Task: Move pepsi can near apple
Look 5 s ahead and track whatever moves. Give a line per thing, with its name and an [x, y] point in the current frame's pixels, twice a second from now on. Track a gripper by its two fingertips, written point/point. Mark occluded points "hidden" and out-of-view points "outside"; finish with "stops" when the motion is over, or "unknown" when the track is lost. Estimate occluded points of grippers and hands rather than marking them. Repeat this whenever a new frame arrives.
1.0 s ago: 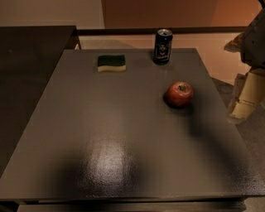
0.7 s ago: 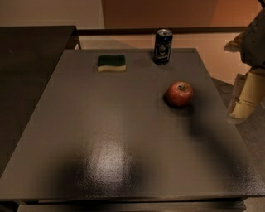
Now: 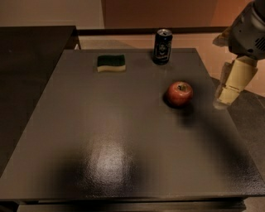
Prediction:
dark blue pepsi can: [163, 47] [163, 47] [163, 47] [163, 47] [163, 47] [163, 47] [163, 47] [163, 47] [163, 47] [166, 45] [172, 44]
robot gripper: [219, 106]/[215, 42] [203, 88]/[205, 32] [188, 71]/[199, 20] [177, 61]/[194, 19] [167, 52]/[189, 18] [162, 50]/[185, 18] [159, 49]/[181, 19] [157, 47]/[175, 24] [158, 46]/[165, 33] [160, 44]/[166, 34] [167, 43]/[173, 32]

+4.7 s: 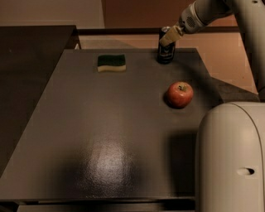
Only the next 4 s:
dark blue pepsi can: [167, 45] [175, 44] [184, 47] [192, 54] [193, 63] [193, 69] [192, 72] [191, 74] [191, 75]
robot gripper: [161, 43]/[167, 33] [171, 43]/[176, 32] [180, 47]/[185, 35] [188, 53]/[193, 41] [189, 63]/[193, 50] [189, 69]/[193, 56] [188, 72]/[193, 59] [188, 76]/[196, 57] [188, 82]/[206, 48]

